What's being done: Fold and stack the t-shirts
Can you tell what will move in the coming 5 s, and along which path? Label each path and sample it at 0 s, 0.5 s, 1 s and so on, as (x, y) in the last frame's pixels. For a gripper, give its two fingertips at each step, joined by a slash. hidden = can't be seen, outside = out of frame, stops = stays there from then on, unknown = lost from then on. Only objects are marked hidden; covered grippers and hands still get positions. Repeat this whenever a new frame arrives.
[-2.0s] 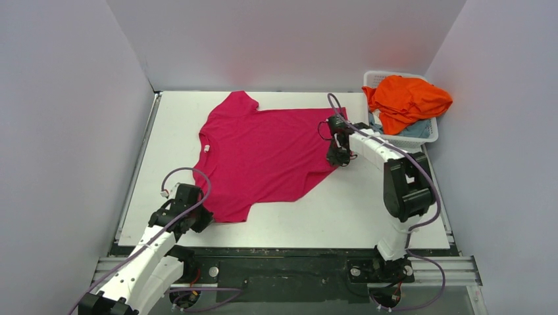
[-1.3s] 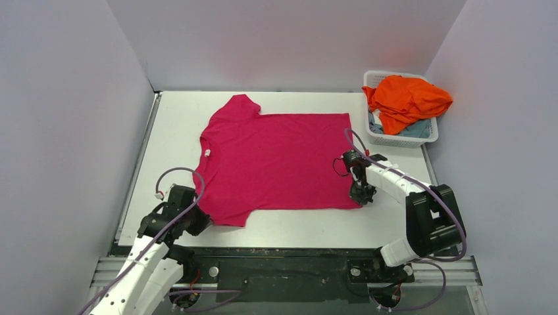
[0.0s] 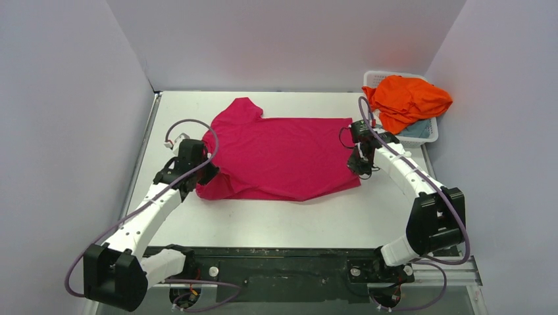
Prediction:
crimson t-shirt: (275, 155) (275, 151) (275, 149) (275, 149) (275, 149) (273, 149) (273, 150) (272, 150) (271, 150) (274, 154) (272, 169)
robot's left gripper: (217, 170)/(217, 170) (217, 155)/(217, 155) (224, 142)/(224, 142) (217, 133)/(236, 133) (213, 143)/(233, 139) (201, 174)/(218, 162) (199, 174)/(215, 161) (197, 176)/(213, 162) (206, 157)/(224, 144) (203, 182)/(221, 170) (197, 216)/(214, 199)
robot's right gripper: (352, 170)/(352, 170) (354, 159)/(354, 159) (357, 159)/(357, 159) (358, 151)/(366, 155) (328, 150)/(348, 155) (308, 166)/(326, 170) (309, 159)/(326, 164) (325, 143)/(342, 148) (317, 165)/(335, 167) (321, 178)/(339, 181) (331, 200)/(350, 203)

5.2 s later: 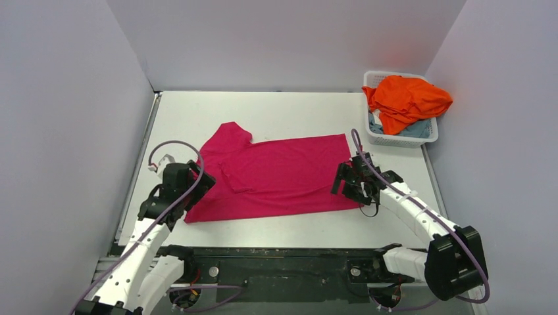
robot's left gripper: (198, 197)/(215, 180) (229, 186)/(247, 173) (230, 184)/(250, 173) (226, 177)/(246, 166) (227, 186)/(247, 175) (235, 179)/(255, 168) (247, 156)/(266, 146) (233, 128)/(255, 121) (219, 104)/(237, 99) (225, 123)/(232, 122) (227, 128)/(227, 128)
robot's right gripper: (331, 192)/(350, 196) (328, 189)/(347, 193) (328, 192)/(347, 196) (327, 181)/(346, 184) (327, 191)/(345, 195) (326, 192)/(344, 196) (326, 192)/(345, 196) (332, 168)/(352, 172) (331, 125)/(350, 129) (335, 121)/(353, 123) (336, 125)/(354, 127)

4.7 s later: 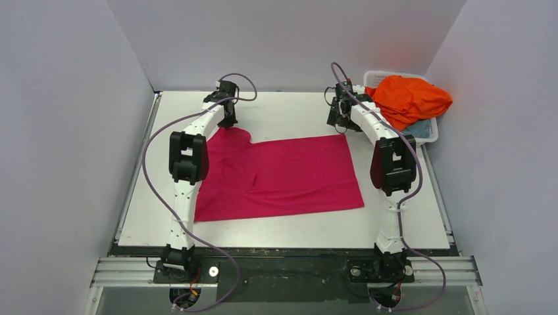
crimson t-shirt: (271, 177) (271, 177) (271, 177) (271, 178) (272, 181) (274, 185) (276, 187) stops
robot's left gripper: (227, 126)/(227, 126) (229, 121)/(229, 121) (227, 131)/(227, 131) (223, 139)/(223, 139) (222, 154)/(222, 154) (218, 159)/(218, 159) (216, 182)/(216, 182) (218, 191)/(218, 191) (207, 206)/(222, 199) (226, 189)/(246, 180) (247, 202)/(266, 195)
robot's right gripper: (335, 124)/(353, 126) (336, 127)/(352, 128) (336, 133)/(344, 135) (342, 137)/(342, 137) (345, 140)/(345, 140) (348, 142)/(348, 142) (349, 145)/(349, 145) (349, 147)/(349, 147) (355, 169)/(368, 170) (333, 155)/(354, 159) (317, 165)/(336, 168)

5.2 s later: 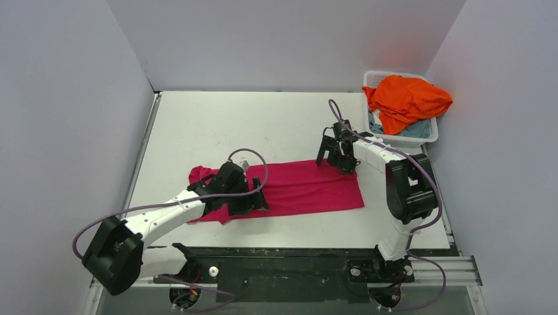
crimson t-shirt: (276, 190) (276, 190) (276, 180) (287, 172) (282, 171) stops
robot's left gripper: (248, 212)/(268, 207) (218, 194)/(235, 181) (230, 149)/(245, 137) (281, 120)/(297, 112) (276, 114)/(291, 106) (269, 79)/(287, 72) (253, 165)/(275, 164) (243, 241)/(261, 235) (252, 244)/(264, 239) (250, 240)/(261, 236) (256, 239)/(256, 239)
robot's right gripper: (318, 166)/(338, 170) (319, 165)/(339, 168) (309, 199)/(328, 197) (274, 226)/(292, 218) (266, 224)/(283, 215) (276, 201)/(297, 194) (308, 213)/(327, 213) (307, 219)/(318, 219) (306, 227)/(306, 227) (308, 233)/(308, 233) (309, 237)/(309, 237)

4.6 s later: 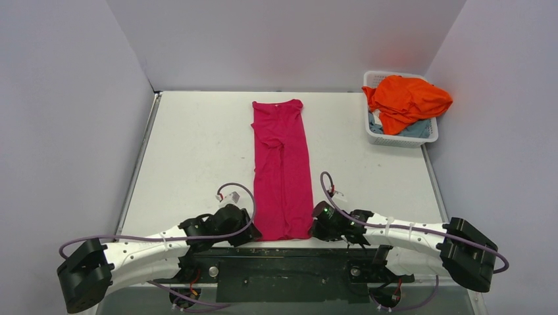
crimson t-shirt: (282, 171) (282, 166) (281, 161) (281, 155) (282, 150) (282, 148) (282, 148) (282, 148) (282, 148) (282, 163) (281, 173)
robot's left gripper: (253, 238)/(262, 235) (256, 243)/(256, 243) (259, 221)/(259, 221) (256, 179)/(256, 179) (258, 156)/(258, 156) (258, 150)/(258, 150) (244, 151)/(261, 142) (242, 191)/(259, 183) (256, 189)/(260, 188) (257, 199)/(257, 199) (247, 208)/(247, 208)
robot's right gripper: (308, 234)/(308, 234) (310, 239)/(310, 239) (307, 214)/(307, 214) (309, 170)/(309, 170) (307, 153)/(307, 153) (304, 148)/(304, 148) (297, 144)/(316, 147) (305, 185)/(323, 188) (307, 182)/(312, 183) (309, 197)/(309, 197) (309, 220)/(309, 220)

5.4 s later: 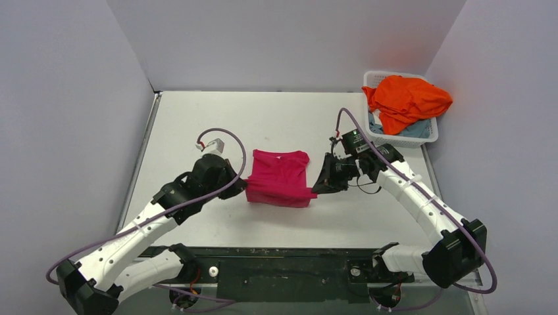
crimson t-shirt: (279, 178) (279, 176) (278, 173) (278, 168) (277, 167) (277, 167) (275, 162) (238, 140) (200, 121) (192, 120) (188, 119)
robot's left gripper: (245, 183)/(245, 183) (244, 158)/(244, 158) (249, 149)/(249, 149) (244, 147)/(256, 140) (245, 136)/(262, 127) (242, 165)/(258, 160) (255, 160)/(255, 160) (214, 131)/(214, 131) (176, 109)/(176, 109) (167, 113)/(167, 113) (158, 115)/(171, 111)
robot's right gripper: (310, 189)/(310, 189) (308, 166)/(308, 166) (312, 154)/(312, 154) (310, 138)/(320, 144) (302, 145)/(317, 149) (303, 165)/(320, 169) (325, 167)/(344, 172) (336, 170)/(355, 174) (339, 175)/(357, 180) stops

